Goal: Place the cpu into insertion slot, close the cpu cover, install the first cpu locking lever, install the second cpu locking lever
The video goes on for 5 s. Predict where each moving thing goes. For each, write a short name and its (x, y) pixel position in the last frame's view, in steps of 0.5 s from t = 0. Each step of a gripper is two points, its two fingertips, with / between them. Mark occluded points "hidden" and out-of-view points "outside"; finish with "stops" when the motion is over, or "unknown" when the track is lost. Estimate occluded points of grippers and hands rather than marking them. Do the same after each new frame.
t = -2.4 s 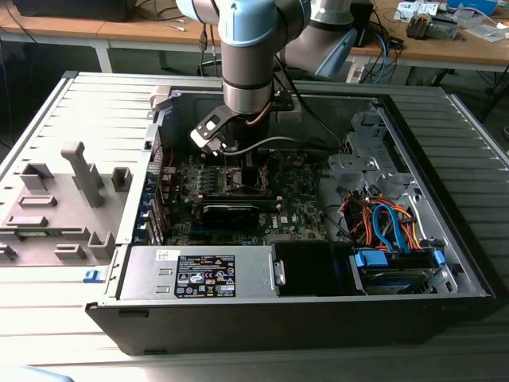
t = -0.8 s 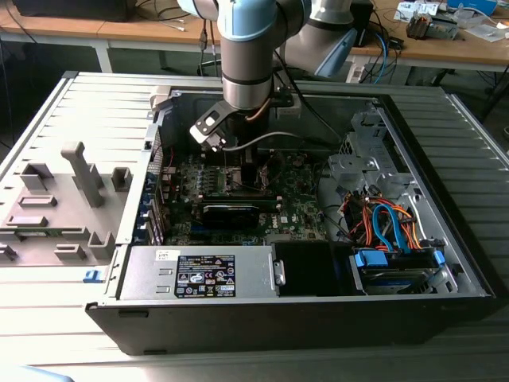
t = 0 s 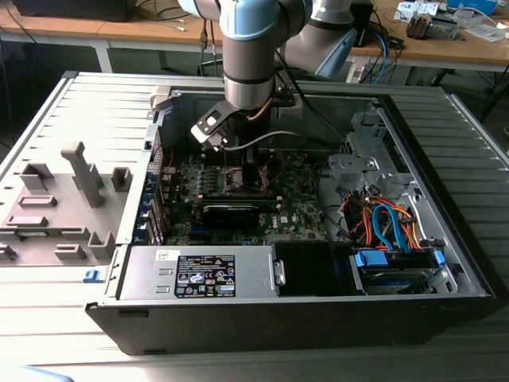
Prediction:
gripper: (249, 188)/(248, 170) (249, 185)/(248, 167) (249, 182)/(248, 164) (249, 178)/(248, 169) (249, 172)/(249, 172) (249, 170)/(249, 170) stops

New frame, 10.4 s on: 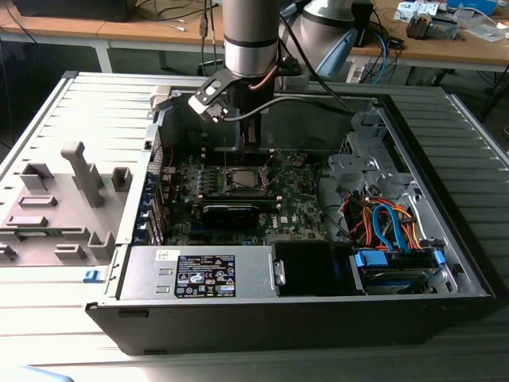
gripper: (250, 160)/(250, 160) (250, 160)/(250, 159) (250, 159)/(250, 159) (250, 158)/(250, 158) (250, 157)/(250, 157) (250, 156)/(250, 156) (250, 155)/(250, 155) (250, 154)/(250, 154) (250, 152)/(250, 152) stops

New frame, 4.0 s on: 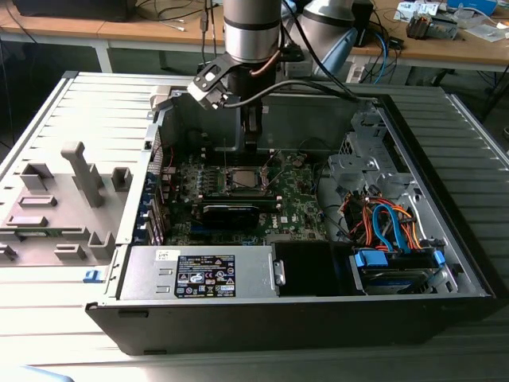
gripper: (250, 152)/(250, 152) (251, 149)/(250, 149) (251, 148)/(251, 148) (251, 148)/(251, 148) (251, 148)/(251, 148) (256, 148)/(256, 148) (268, 149)/(268, 149) (283, 150)/(283, 150) (290, 151)/(290, 151) (295, 155)/(295, 155) (294, 159)/(294, 159)

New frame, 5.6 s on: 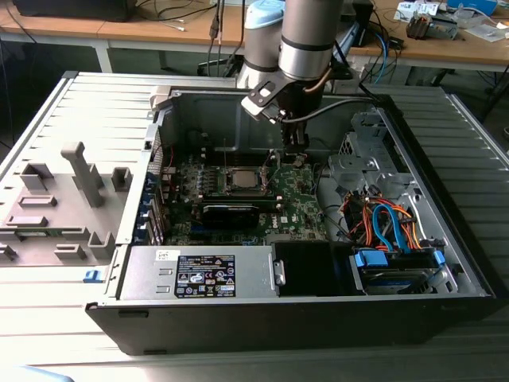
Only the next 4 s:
metal CPU socket cover: (270, 169) (265, 167) (262, 166) (258, 167) (253, 168) (248, 172) (246, 175) stops
gripper: (286, 162)/(286, 162) (279, 162)/(279, 162) (273, 163)/(273, 163) (264, 164)/(264, 163) (258, 167)/(258, 167) (244, 171)/(244, 171) (238, 175)/(238, 174) (238, 179)/(238, 179) (238, 179)/(238, 179)

